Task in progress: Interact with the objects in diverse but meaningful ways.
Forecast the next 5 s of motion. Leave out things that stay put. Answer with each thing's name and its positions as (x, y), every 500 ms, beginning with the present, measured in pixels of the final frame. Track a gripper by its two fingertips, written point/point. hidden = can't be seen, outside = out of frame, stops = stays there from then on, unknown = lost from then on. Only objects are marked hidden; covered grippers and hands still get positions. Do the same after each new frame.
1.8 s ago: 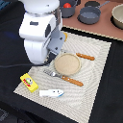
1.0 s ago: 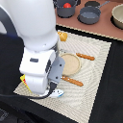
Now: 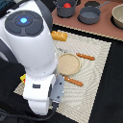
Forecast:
white and blue toy fish: (52, 93) (52, 93) (53, 93) (53, 93) hidden hidden (75, 52) (72, 56) (71, 60) (69, 64) hidden
gripper: (49, 101)/(54, 82) (48, 102)/(52, 83) (49, 97)/(51, 88) (50, 95)/(51, 89) (58, 81)/(59, 74) (68, 62)/(68, 56) (75, 55)/(75, 50) (72, 59)/(72, 54) (71, 61)/(71, 56) (74, 63)/(73, 49) (66, 65)/(65, 49)

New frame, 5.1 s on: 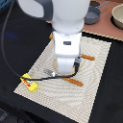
yellow butter box: (29, 83) (29, 83) hidden (29, 83) (29, 83) (29, 83) (28, 84) (27, 85) (32, 77) (44, 59) (57, 41)
gripper: (63, 67)/(63, 51) (47, 78)/(51, 60) (31, 86)/(42, 68) (23, 87)/(41, 72) (21, 89)/(38, 75) (19, 89)/(35, 76) (16, 89)/(32, 77) (20, 86)/(27, 81) (28, 82)/(34, 76) (43, 58)/(48, 52) (53, 41)/(57, 35)

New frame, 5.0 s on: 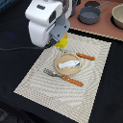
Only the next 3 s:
yellow butter box: (57, 41) (52, 38) (53, 41) (52, 48) (50, 53) stops
gripper: (53, 41)/(57, 35) (49, 38)/(52, 33) (50, 42)/(53, 37) (49, 47)/(52, 42) (47, 49)/(54, 39) (50, 43)/(57, 31) (56, 30)/(62, 19)

